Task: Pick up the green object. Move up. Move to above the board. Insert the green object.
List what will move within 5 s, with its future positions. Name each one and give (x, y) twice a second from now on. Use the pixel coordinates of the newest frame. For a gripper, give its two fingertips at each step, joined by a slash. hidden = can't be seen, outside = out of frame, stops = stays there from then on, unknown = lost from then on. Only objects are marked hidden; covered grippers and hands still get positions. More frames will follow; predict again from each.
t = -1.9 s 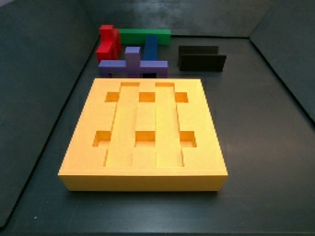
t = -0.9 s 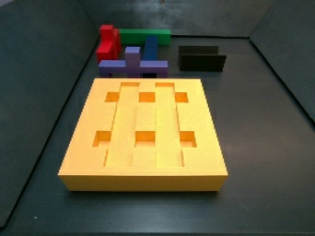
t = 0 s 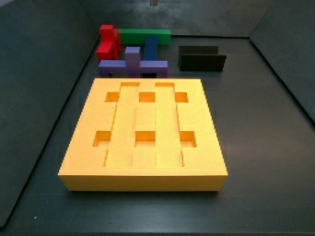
robot gripper: (154, 5)/(154, 0) (145, 7)/(145, 1) (135, 11)/(136, 4) (136, 17)/(137, 9) (137, 22)/(138, 15) (137, 29)/(138, 21) (135, 34)/(137, 26) (134, 39)/(135, 30) (134, 42)/(135, 33) stops

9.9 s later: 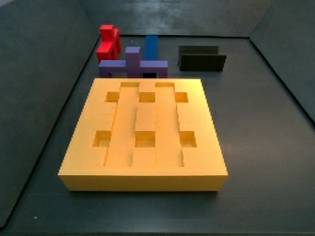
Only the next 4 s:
green rectangular bar: hidden hidden (139, 7) (130, 53) (128, 83) (123, 105) (118, 113) (119, 116) (121, 116)
robot gripper: outside outside (121, 12)/(156, 14) (114, 57)/(149, 60) (112, 85)/(144, 87) (109, 106)/(138, 108) (104, 114)/(132, 116) (105, 117)/(132, 119) (107, 117)/(134, 119)

